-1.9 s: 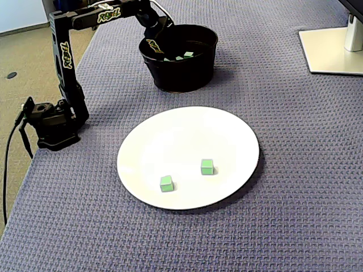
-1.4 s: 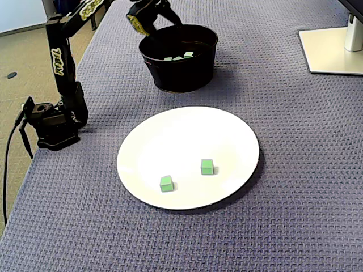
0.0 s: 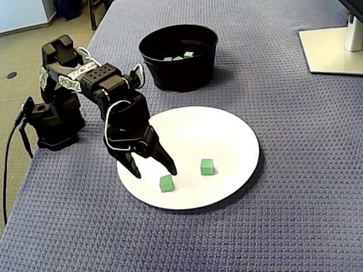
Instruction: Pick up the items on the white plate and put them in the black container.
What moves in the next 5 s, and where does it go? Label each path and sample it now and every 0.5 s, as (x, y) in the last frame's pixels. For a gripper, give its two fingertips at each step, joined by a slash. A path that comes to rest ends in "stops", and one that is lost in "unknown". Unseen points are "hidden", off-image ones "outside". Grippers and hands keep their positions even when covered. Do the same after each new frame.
small green cube: (166, 184) (166, 184) (162, 184) (157, 181) (152, 123) (147, 52) (155, 24) (168, 26) hidden hidden hidden
gripper: (140, 179)/(163, 182) (142, 187)/(167, 191) (144, 189)/(155, 191) (148, 185)/(154, 186) (146, 179)/(148, 179) (131, 96)/(133, 95) outside (171, 48)/(171, 46) (171, 57)/(178, 43) (191, 60)/(206, 42) (189, 104)/(213, 93)

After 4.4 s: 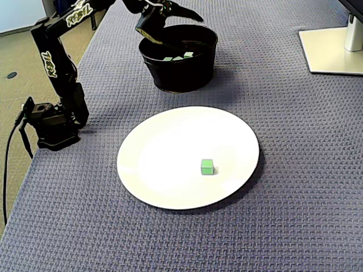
small green cube: (207, 167) (207, 167) (207, 167) (207, 167) (207, 167) (202, 167) (191, 139) (180, 67) (171, 17) (171, 48) hidden
gripper: (189, 51)/(202, 34) (188, 96)/(212, 82) (192, 128)/(217, 124) (188, 158)/(213, 155) (190, 169)/(213, 168) (191, 172)/(195, 172) (192, 144)/(194, 144) (182, 1)/outside (179, 25)/(178, 24) (177, 53)/(175, 52) (182, 40)/(179, 32)

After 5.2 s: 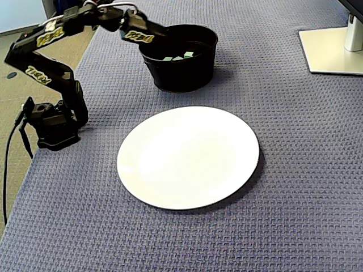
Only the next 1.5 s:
gripper: (176, 41)/(174, 37) (147, 107)/(147, 107) (115, 125)/(115, 125) (114, 127)/(114, 125)

